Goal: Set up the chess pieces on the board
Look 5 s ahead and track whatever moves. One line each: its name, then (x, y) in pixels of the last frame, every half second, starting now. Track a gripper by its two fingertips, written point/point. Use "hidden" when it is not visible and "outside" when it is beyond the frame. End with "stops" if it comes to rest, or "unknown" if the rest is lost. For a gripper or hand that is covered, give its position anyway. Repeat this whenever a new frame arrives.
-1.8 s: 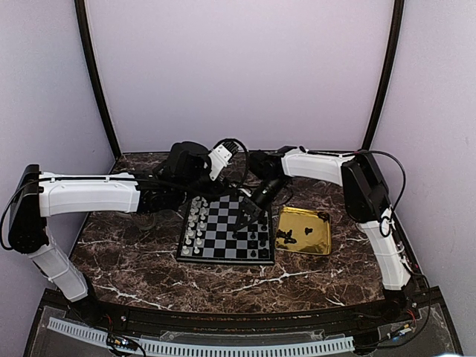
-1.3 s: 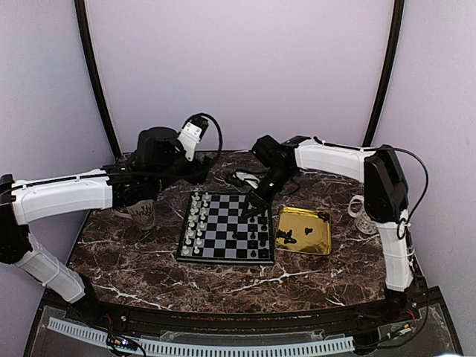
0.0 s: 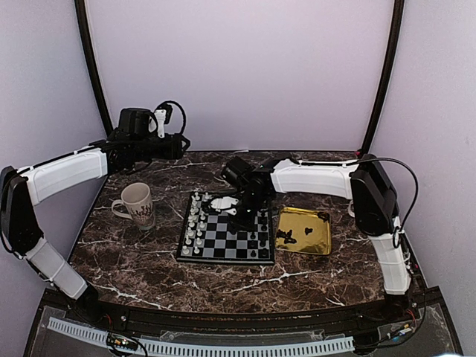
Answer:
black chess piece: (234, 230) (249, 204) (261, 196) (262, 198) (262, 198) (262, 198) (262, 198) (262, 198) (262, 198) (262, 198) hidden
robot's left gripper: (173, 143)/(189, 144) (175, 143)/(191, 144) (176, 144)/(192, 145) (177, 144)/(192, 145) (177, 145)/(193, 146) (177, 145)/(193, 146) (177, 145)/(193, 146) (178, 145)/(193, 146) (183, 150)/(198, 151) (206, 163)/(219, 169) (269, 197)/(279, 209)
robot's right gripper: (233, 231)/(233, 228) (251, 200)/(252, 198) (259, 195)/(260, 193) (262, 197)/(264, 195) (262, 196)/(263, 194) (261, 197)/(263, 195) (260, 199)/(263, 195) (261, 194)/(266, 188) (297, 198)/(302, 192) (314, 215)/(318, 209) (330, 200)/(335, 196)

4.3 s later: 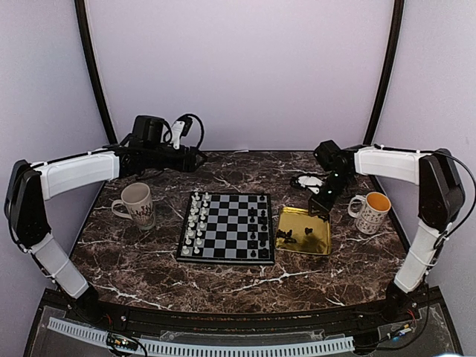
black chess pawn: (308, 231) (308, 231) (308, 231) (308, 231) (308, 231) (308, 232) hidden (300, 205) (301, 204) (301, 203) (299, 198)
robot's left gripper: (193, 156)/(207, 159) (249, 189)/(259, 199) (291, 208)/(300, 221) (299, 215)/(307, 227) (304, 224)/(310, 233) (306, 228)/(310, 235) (298, 232)/(300, 236) (298, 202)/(300, 206) (297, 200)/(300, 204) stops
robot's right gripper: (311, 214)/(314, 209) (330, 200)/(336, 196) (330, 194)/(337, 189) (331, 195)/(338, 191) (332, 195)/(338, 191) (331, 196)/(338, 191) (332, 189)/(339, 185) (317, 185)/(320, 185) (301, 202)/(302, 204) (300, 200)/(299, 202) (299, 199)/(299, 200)

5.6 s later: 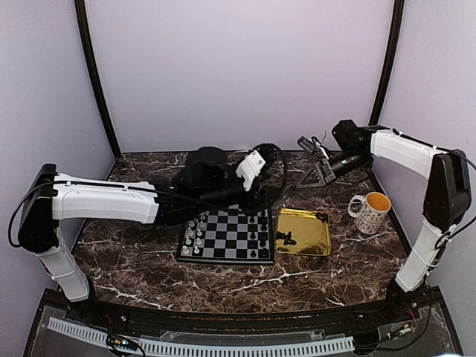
black chess pawn: (293, 187) (272, 185) (257, 190) (252, 195) (253, 198) stops
robot's left gripper: (268, 175)/(278, 189) (200, 143)/(213, 149) (194, 148)/(207, 155) (194, 148)/(206, 154) (194, 148)/(206, 155) (194, 148)/(207, 155) (195, 148)/(207, 155) (196, 150)/(208, 157) (198, 151)/(210, 158) stops
robot's right gripper: (297, 186)/(297, 186) (265, 181)/(266, 180) (257, 189)/(258, 188) (253, 197)/(253, 196) (253, 198)/(254, 196) (251, 201)/(255, 197) (251, 188)/(256, 183) (293, 193)/(298, 188) (324, 211)/(328, 206) (323, 217)/(326, 212) (322, 220)/(326, 215)

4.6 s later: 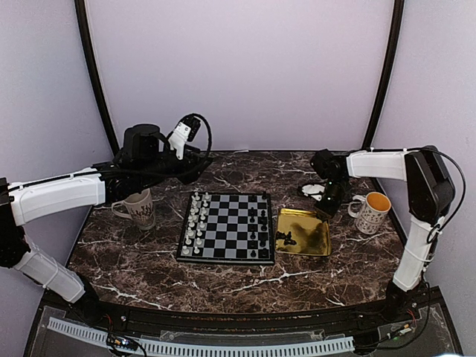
black chess piece: (321, 216) (321, 216) (321, 216) (321, 216) (321, 218) (322, 220) (314, 228) (310, 232) (309, 220) (298, 203) (287, 200)
robot's left gripper: (200, 152)/(212, 160) (201, 153)/(213, 161) (201, 154)/(213, 162) (202, 154)/(214, 162) (202, 154)/(214, 163) (203, 155)/(215, 163) (203, 155)/(215, 163) (203, 155)/(215, 163) (204, 156)/(216, 165) (242, 172)/(253, 178) (272, 195)/(280, 196)
robot's right gripper: (322, 219)/(326, 214) (322, 220)/(326, 215) (322, 216)/(325, 211) (322, 218)/(325, 213) (322, 222)/(326, 215) (322, 225)/(324, 221) (309, 232)/(312, 228) (313, 235)/(317, 229) (313, 231)/(315, 228) (295, 201)/(296, 199) (288, 207)/(289, 204)

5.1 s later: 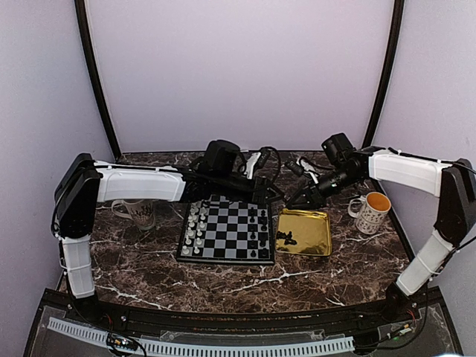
black chess piece: (286, 202) (286, 202) (286, 202) (286, 189) (266, 203) (263, 206) hidden hidden hidden (263, 206) (263, 206)
robot's left gripper: (274, 196)/(282, 196) (281, 199)/(287, 199) (285, 200)/(286, 200) (283, 183)/(285, 184) (269, 195)/(270, 196) (265, 201)/(266, 202) (263, 208)/(265, 209) (263, 207)/(266, 209) (263, 208)/(266, 211) (261, 203)/(264, 207) (261, 184)/(266, 189)
robot's right gripper: (288, 207)/(289, 204) (288, 207)/(289, 204) (288, 207)/(289, 204) (302, 200)/(305, 193) (311, 215)/(316, 208) (311, 216)/(315, 209) (310, 218)/(315, 211) (310, 219)/(315, 212) (310, 219)/(315, 212) stops

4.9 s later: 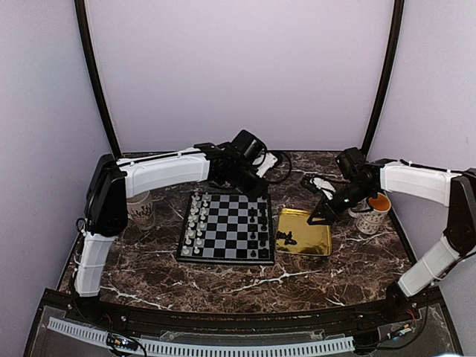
black chess pawn: (290, 242) (290, 242) (290, 242) (290, 240) (289, 238) (287, 235) hidden hidden hidden hidden (286, 232)
robot's left gripper: (261, 189)/(266, 193) (249, 193)/(254, 197) (235, 199)/(240, 203) (236, 200)/(242, 203) (242, 203)/(248, 208) (264, 228)/(266, 242) (285, 231)/(283, 250) (285, 237)/(283, 250) (287, 236)/(285, 249) (287, 239)/(287, 247) (283, 227)/(284, 234)
robot's right gripper: (309, 222)/(313, 215) (305, 226)/(308, 220) (293, 242)/(296, 235) (291, 242)/(292, 238) (297, 238)/(298, 237) (293, 238)/(293, 237) (292, 245)/(292, 244) (291, 247)/(291, 246) (291, 247)/(291, 246) (291, 247)/(291, 246) (301, 206)/(302, 193)

